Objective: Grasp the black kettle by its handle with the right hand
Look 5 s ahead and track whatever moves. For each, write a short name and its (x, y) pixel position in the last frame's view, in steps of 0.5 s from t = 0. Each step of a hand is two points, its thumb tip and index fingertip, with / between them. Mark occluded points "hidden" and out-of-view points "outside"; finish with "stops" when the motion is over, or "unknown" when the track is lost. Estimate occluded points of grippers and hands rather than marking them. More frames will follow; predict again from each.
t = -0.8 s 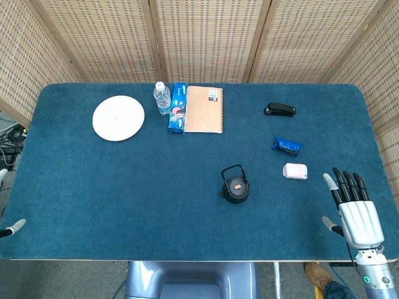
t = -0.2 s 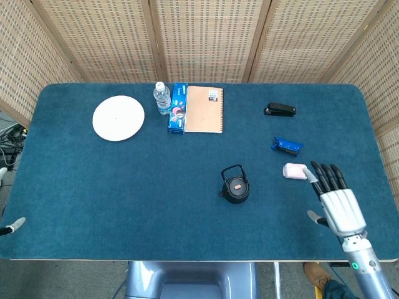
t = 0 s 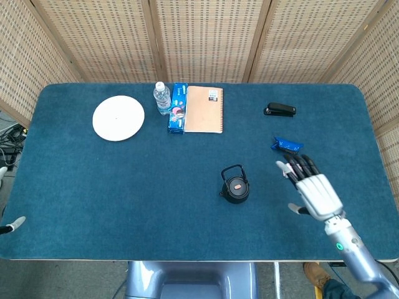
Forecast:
right robot hand: (289, 205)/(277, 162) (257, 196)/(242, 161) (237, 187)/(223, 158) (236, 186)/(225, 161) (236, 189)/(228, 167) (241, 193)/(233, 172) (249, 206)/(240, 188) (253, 212)/(244, 196) (252, 218)/(243, 202) (252, 222)/(243, 207) (251, 223)/(247, 211)

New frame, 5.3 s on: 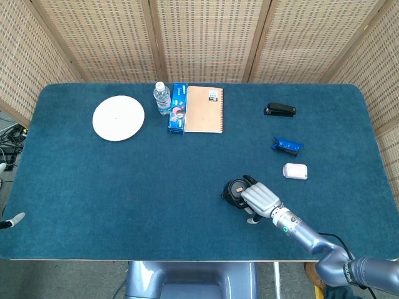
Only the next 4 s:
black kettle: (238, 193) (237, 192) (237, 193) (236, 194) (239, 192) (245, 190) (244, 187) (242, 183) (239, 179)
right robot hand: (248, 221)/(251, 212) (242, 220)/(251, 209) (236, 215)/(250, 204) (232, 207)/(249, 197) (221, 193)/(247, 192) (234, 186)/(248, 193) (234, 182)/(248, 190) (231, 177)/(246, 186) (228, 174)/(243, 183)

